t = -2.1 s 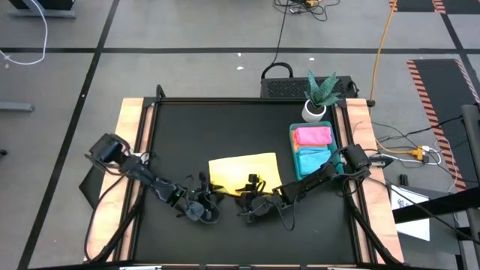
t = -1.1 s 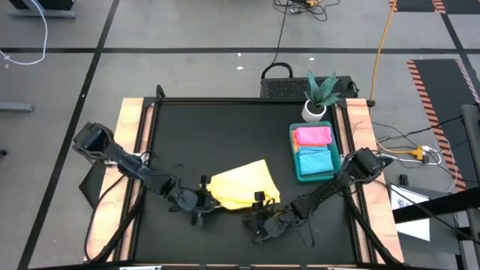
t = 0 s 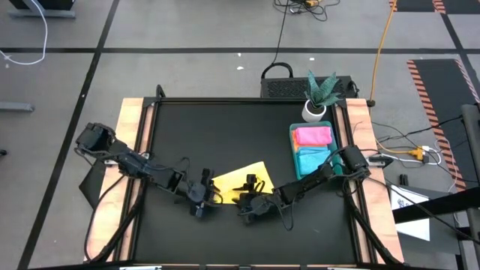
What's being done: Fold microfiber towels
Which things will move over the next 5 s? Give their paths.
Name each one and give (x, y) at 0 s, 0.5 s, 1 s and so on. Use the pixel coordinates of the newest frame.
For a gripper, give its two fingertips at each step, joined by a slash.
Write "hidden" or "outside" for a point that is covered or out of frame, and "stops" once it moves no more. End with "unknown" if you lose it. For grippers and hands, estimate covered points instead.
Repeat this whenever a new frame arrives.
left gripper: (220, 191)/(219, 200) (220, 194)/(219, 201) (215, 211)/(216, 213) (215, 211)/(215, 215) (208, 194)/(208, 202) (209, 178)/(209, 181) (215, 167)/(215, 170) (220, 161)/(220, 168) (222, 163)/(223, 173) (218, 181)/(219, 189) (215, 192)/(215, 198)
right gripper: (232, 190)/(232, 200) (233, 196)/(233, 206) (235, 208)/(236, 219) (238, 215)/(239, 226) (233, 197)/(234, 206) (247, 172)/(247, 178) (251, 171)/(251, 178) (252, 170)/(251, 177) (254, 172)/(252, 179) (256, 180)/(253, 186) (257, 184)/(255, 191)

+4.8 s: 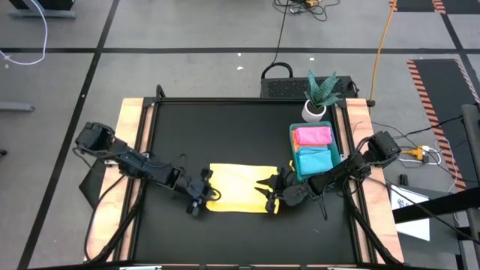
left gripper: (215, 192)/(216, 198) (215, 193)/(214, 198) (215, 194)/(213, 197) (214, 191)/(211, 194) (213, 184)/(211, 187) (212, 176)/(211, 179) (213, 175)/(212, 177) (215, 174)/(214, 176) (212, 194)/(211, 197) (215, 197)/(212, 200) (214, 212)/(213, 215)
right gripper: (256, 181)/(253, 187) (259, 189)/(258, 196) (263, 196)/(263, 204) (265, 201)/(266, 208) (265, 202)/(266, 208) (265, 202)/(266, 208) (262, 201)/(263, 209) (263, 195)/(264, 197) (271, 193)/(272, 195) (269, 188)/(271, 191) (275, 200)/(276, 202)

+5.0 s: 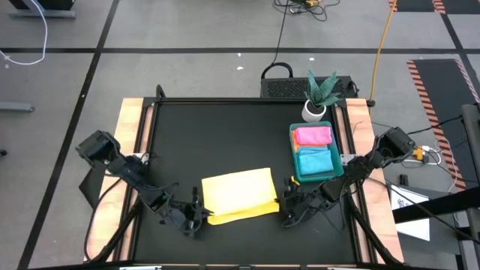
yellow microfiber towel: (240, 196) (241, 200) (241, 200) (245, 200) (246, 198) (251, 200) (254, 202) (258, 205) (260, 206) (261, 207) (258, 204)
left gripper: (214, 212)/(213, 215) (213, 218)/(212, 221) (211, 211)/(210, 225) (211, 191)/(210, 204) (213, 184)/(210, 197) (216, 184)/(214, 197) (218, 185)/(216, 197) (219, 186)/(217, 197) (222, 186)/(221, 197) (229, 185)/(228, 194) (230, 180)/(230, 186)
right gripper: (275, 200)/(276, 202) (275, 207)/(277, 209) (276, 206)/(277, 208) (281, 211)/(282, 213) (277, 211)/(279, 213) (285, 214)/(287, 216) (288, 218)/(289, 220) (291, 221)/(292, 224) (292, 222)/(294, 225) (289, 211)/(290, 218) (279, 195)/(279, 202)

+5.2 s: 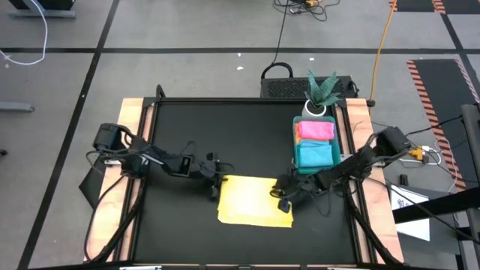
yellow microfiber towel: (256, 201) (234, 195) (232, 191) (236, 189) stops
left gripper: (227, 176)/(228, 180) (203, 177)/(202, 180) (200, 177)/(200, 181) (202, 192)/(202, 202) (200, 207)/(199, 214) (204, 210)/(203, 215) (209, 206)/(208, 213) (212, 199)/(213, 208) (213, 196)/(215, 205) (210, 198)/(211, 205) (209, 202)/(211, 210)
right gripper: (272, 187)/(272, 192) (257, 189)/(258, 195) (251, 173)/(252, 182) (251, 181)/(254, 192) (238, 210)/(244, 217) (233, 219)/(237, 223) stops

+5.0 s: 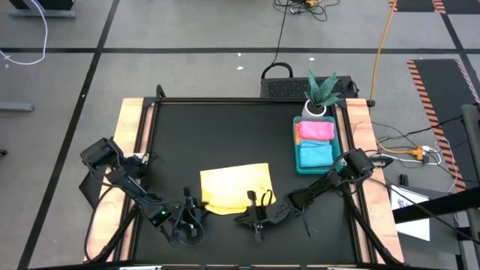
left gripper: (209, 202)/(211, 210) (208, 202)/(211, 209) (207, 205)/(210, 211) (206, 215)/(206, 217) (205, 215)/(205, 218) (206, 213)/(205, 220) (205, 204)/(204, 215) (202, 204)/(201, 215) (202, 211)/(202, 218) stops
right gripper: (233, 219)/(237, 223) (233, 219)/(237, 223) (233, 219)/(237, 223) (233, 219)/(237, 223) (233, 219)/(237, 223) (233, 219)/(237, 223) (233, 219)/(237, 223) (233, 219)/(237, 223) (237, 218)/(242, 223) (247, 213)/(250, 220) (258, 208)/(260, 213)

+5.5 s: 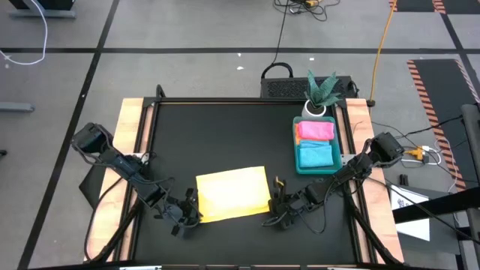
yellow microfiber towel: (234, 194) (236, 196) (236, 197) (236, 197) (239, 198) (240, 200) (240, 202) (239, 202) (237, 201) stops
left gripper: (203, 215)/(202, 218) (204, 217)/(203, 220) (205, 203)/(203, 216) (203, 211)/(202, 216) (206, 205)/(205, 208) (206, 213)/(205, 215) (204, 211)/(203, 213) (203, 210)/(202, 212) (199, 210)/(199, 212) (195, 209)/(195, 212) (193, 209)/(193, 212)
right gripper: (269, 202)/(270, 207) (269, 206)/(271, 208) (269, 206)/(271, 208) (269, 206)/(271, 208) (275, 204)/(275, 207) (276, 218)/(277, 220) (275, 218)/(275, 225) stops

